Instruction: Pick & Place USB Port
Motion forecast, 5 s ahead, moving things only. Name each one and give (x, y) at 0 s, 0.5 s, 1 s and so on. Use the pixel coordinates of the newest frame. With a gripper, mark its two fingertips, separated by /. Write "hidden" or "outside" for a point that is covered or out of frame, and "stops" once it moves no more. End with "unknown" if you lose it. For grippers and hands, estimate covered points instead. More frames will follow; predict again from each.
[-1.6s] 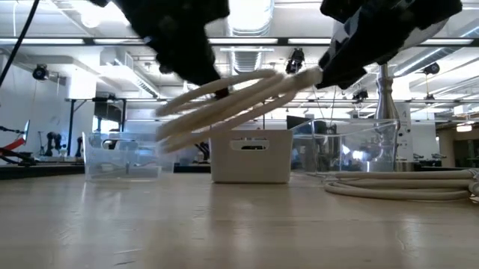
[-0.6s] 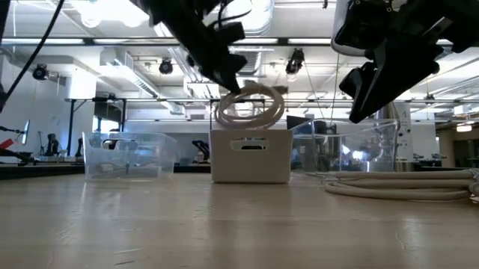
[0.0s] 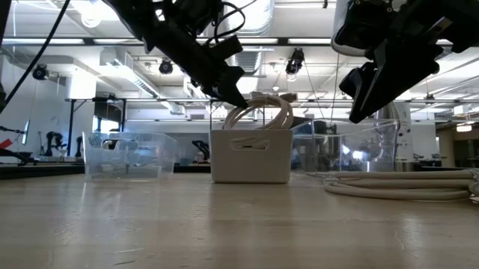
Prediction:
coiled white USB cable: (258, 123) (255, 136) (252, 149) (251, 154) stops
coiled white USB cable: (404, 185) (404, 185) (404, 185) (404, 185) (404, 185) (404, 185) (408, 185) (411, 187) (402, 168) (368, 108) (306, 48)
robot's left gripper: (242, 103)/(243, 103) (244, 111)/(245, 112) (244, 119)/(248, 122) (252, 81)/(257, 81) (241, 35)/(244, 32) (227, 14)/(229, 9) (225, 20)/(226, 16) (224, 23)/(225, 18) (223, 25)/(225, 20) (223, 24)/(224, 20) (216, 5)/outside
robot's right gripper: (363, 116)/(354, 122) (363, 116)/(354, 121) (363, 116)/(354, 122) (352, 107)/(342, 113) (355, 105)/(345, 112) (391, 142)/(378, 149) (410, 186)/(399, 190) (423, 202)/(410, 205) (416, 199)/(411, 199) (382, 89)/(378, 93) (309, 32)/(307, 33)

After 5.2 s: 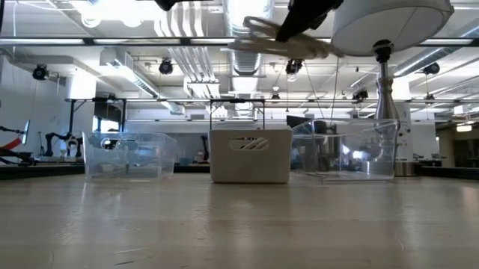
coiled white USB cable: (286, 40) (282, 83) (275, 111) (264, 130) (259, 137) stops
robot's left gripper: outside outside outside (205, 10)/(205, 4) (205, 11)/(205, 4) (205, 9)/(205, 2) (201, 15)/(201, 8) (204, 10)/(204, 3) stops
robot's right gripper: (281, 40)/(280, 42) (274, 81)/(274, 82) (267, 112)/(267, 113) (262, 128)/(261, 128) (261, 122)/(259, 124) (295, 77)/(293, 83) (382, 61)/(373, 70) outside outside outside outside

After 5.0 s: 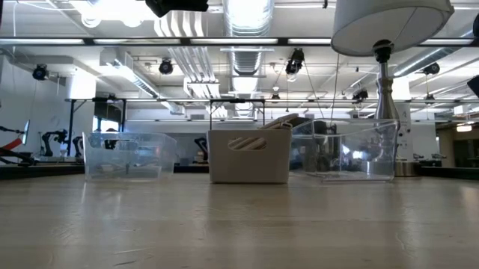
coiled white USB cable: hidden hidden hidden (325, 77) (343, 115) (335, 140) (338, 159) stops
robot's left gripper: (205, 8)/(205, 1) (205, 8)/(205, 1) (205, 8)/(205, 1) (204, 12)/(204, 6) (204, 12)/(204, 7) (207, 8)/(207, 2) (207, 8)/(207, 2) (205, 13)/(205, 7) (180, 37)/(172, 28) (91, 86)/(76, 77) (43, 146)/(19, 137)
robot's right gripper: outside outside (342, 38)/(341, 39) (323, 70)/(323, 69) (337, 102)/(337, 101) (332, 126)/(332, 124) (335, 132)/(335, 127) (328, 117)/(329, 114) (306, 76)/(306, 79) (298, 71)/(297, 76) (284, 91)/(282, 94)

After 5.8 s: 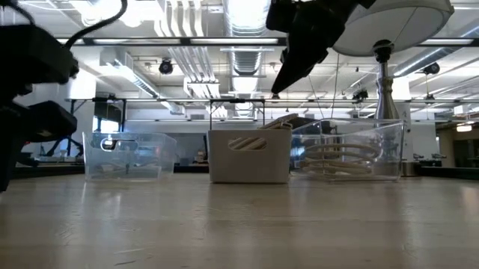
coiled white USB cable: hidden hidden (126, 99) (148, 92) (173, 89) (184, 88) (188, 87) (187, 87) (192, 85) (202, 87) (233, 90)
robot's left gripper: outside outside (121, 122)/(118, 123) (170, 50)/(170, 52) (175, 56)/(175, 59) (185, 49)/(185, 52) (188, 51)/(188, 54) (185, 52)/(186, 56) (195, 35)/(196, 38) (200, 32)/(201, 36) (202, 31)/(204, 36)
robot's right gripper: (276, 87)/(274, 91) (278, 85)/(275, 89) (249, 49)/(248, 58) (229, 58)/(231, 68) (222, 37)/(224, 50) (220, 36)/(223, 49) (216, 29)/(218, 42) (216, 30)/(219, 42) (215, 28)/(218, 41) (224, 46)/(225, 49) (253, 54)/(253, 55)

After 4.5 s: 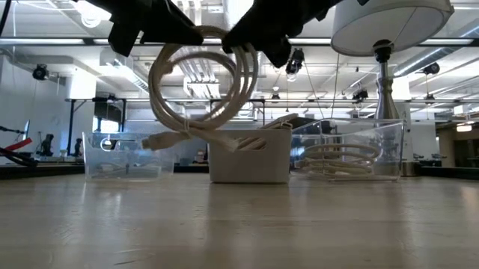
coiled white USB cable: (202, 87) (233, 90) (287, 39) (320, 80) (341, 109) (343, 119) (345, 130) (345, 140) stops
robot's left gripper: (200, 32)/(201, 36) (202, 31)/(204, 36) (201, 32)/(204, 38) (200, 34)/(203, 39) (200, 34)/(203, 39) (200, 34)/(203, 39) (200, 34)/(203, 39) (200, 34)/(203, 39) (203, 22)/(204, 23) outside (129, 10)/(129, 10)
robot's right gripper: (224, 46)/(225, 49) (253, 54)/(253, 55) (302, 8)/(302, 9) (342, 51)/(343, 51) (345, 87)/(348, 88) (345, 89)/(349, 91) (331, 91)/(332, 94) (327, 80)/(328, 83) (323, 59)/(323, 59) outside outside

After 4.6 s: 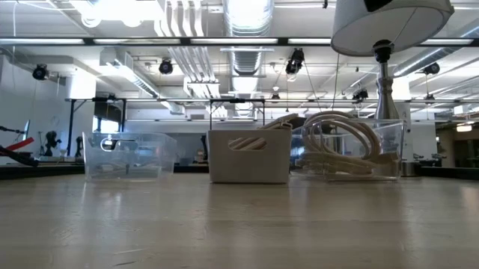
robot's left gripper: outside (125, 16)/(125, 16) (120, 20)/(120, 20) (131, 44)/(131, 44) (124, 51)/(124, 51) (116, 63)/(116, 63) stops
robot's right gripper: outside (385, 2)/(385, 2) (383, 28)/(383, 28) (382, 50)/(382, 50) (387, 45)/(386, 45) (383, 64)/(383, 64) (376, 67)/(376, 67) (374, 71)/(374, 71) stops

